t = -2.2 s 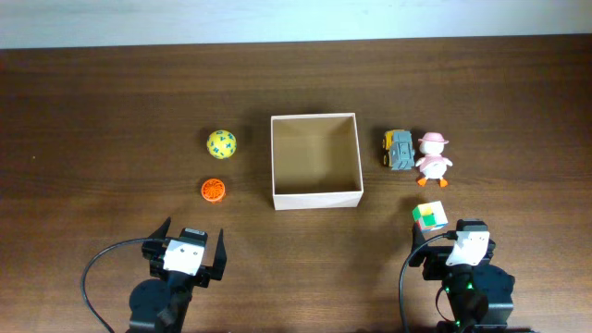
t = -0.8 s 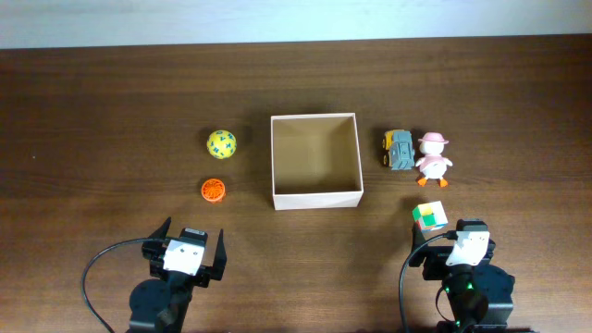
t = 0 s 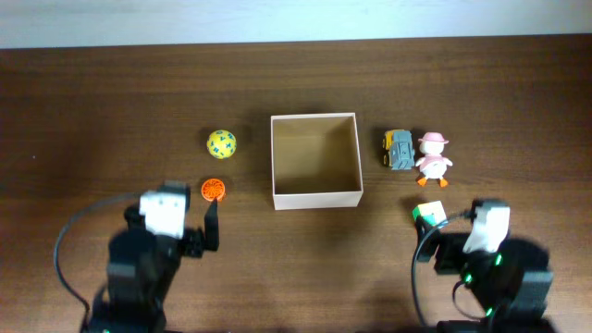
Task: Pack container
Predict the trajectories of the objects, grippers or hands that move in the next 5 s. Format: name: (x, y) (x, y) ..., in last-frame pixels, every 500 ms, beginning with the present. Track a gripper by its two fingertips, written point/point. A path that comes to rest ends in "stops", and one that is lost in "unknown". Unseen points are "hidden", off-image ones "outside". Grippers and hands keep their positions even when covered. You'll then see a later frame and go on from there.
grey and yellow toy truck: (399, 150) (399, 150) (399, 150) (399, 150) (397, 145) (394, 132) (391, 119) (345, 134) (329, 153) (326, 154) (324, 154)
robot's left gripper: (161, 192)/(213, 198) (170, 147)/(220, 153) (161, 158)/(206, 157) stops
robot's right gripper: (420, 216)/(468, 216) (422, 137)/(471, 143) (394, 135)/(432, 141) (379, 153)/(411, 154) (386, 153)/(410, 154) (391, 152)/(406, 153) (382, 122)/(400, 122) (328, 140)/(346, 139) (319, 152)/(341, 150) (335, 123)/(378, 119) (434, 111)/(483, 123)

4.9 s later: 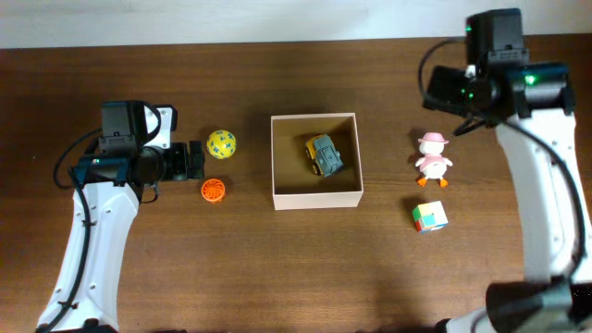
toy duck with pink hat: (433, 159) (433, 158) (433, 157) (422, 116) (329, 129) (293, 156) (294, 166) stops
robot's right gripper: (435, 97)/(487, 109) (415, 152)/(456, 159) (422, 169)/(434, 171) (415, 126)/(415, 126) (314, 136)/(314, 136) (280, 167)/(295, 165) (328, 130)/(366, 128) (437, 149)/(487, 159) (409, 198)/(451, 206) (405, 210)/(441, 216) (414, 211)/(429, 215)

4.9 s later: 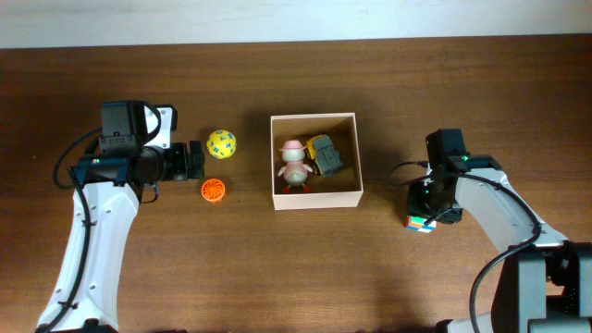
multicoloured puzzle cube: (422, 216) (427, 195) (392, 189) (357, 184) (336, 182) stops
yellow ball with blue marks: (221, 144) (221, 144) (221, 144) (221, 144) (221, 144) (221, 144) (221, 144) (219, 144) (217, 144) (215, 142) (265, 132)
robot's left gripper: (157, 160)/(202, 158) (157, 160)/(202, 157) (157, 160)/(202, 158) (157, 160)/(202, 158) (157, 160)/(202, 158) (158, 159)/(203, 157) (168, 143)/(211, 141) (194, 127)/(235, 133) (209, 143)/(228, 146) (211, 138)/(224, 140) (264, 123)/(278, 128)
robot's right gripper: (412, 211)/(431, 215) (417, 187)/(434, 190) (340, 147)/(359, 145) (329, 172)/(347, 170) (326, 168)/(355, 164) (398, 118)/(453, 125) (477, 134)/(530, 161) (463, 133)/(514, 158) (458, 135)/(507, 158) stops

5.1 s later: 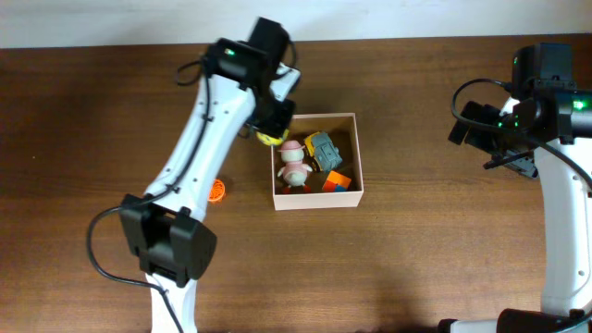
yellow ball with blue marks: (272, 130) (290, 157) (290, 180) stops
round orange lattice toy: (213, 190) hidden (213, 190) (213, 190) (213, 190) (213, 190) (215, 187) (252, 136) (321, 166) (318, 179) (318, 179)
robot's left gripper: (271, 126)/(285, 131) (283, 157)/(308, 168) (263, 152)/(292, 162) (206, 146)/(241, 150) (201, 188)/(235, 188) (201, 194)/(230, 193) (202, 196)/(224, 195) (256, 122)/(280, 127) (314, 160)/(340, 169) (287, 133)/(332, 146) (147, 88)/(208, 85)

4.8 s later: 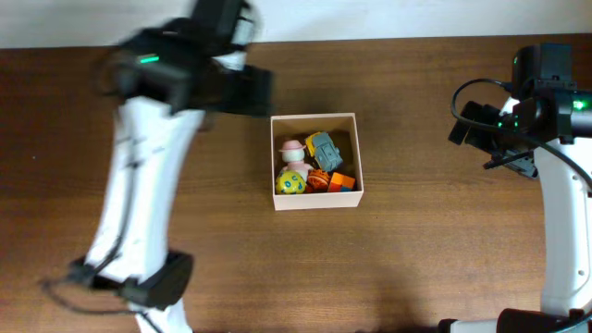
robot's left gripper: (197, 89)/(254, 93) (119, 90)/(181, 82) (119, 90)/(181, 82) (119, 90)/(181, 82) (119, 90)/(181, 82) (119, 90)/(181, 82) (119, 90)/(181, 82) (106, 86)/(171, 78) (104, 91)/(172, 96) (141, 196)/(195, 199) (152, 221)/(202, 223)
robot's right gripper: (457, 135)/(507, 158) (457, 135)/(507, 158) (460, 140)/(516, 162) (472, 158)/(529, 174) (446, 215)/(493, 230) (436, 221)/(480, 235) stops

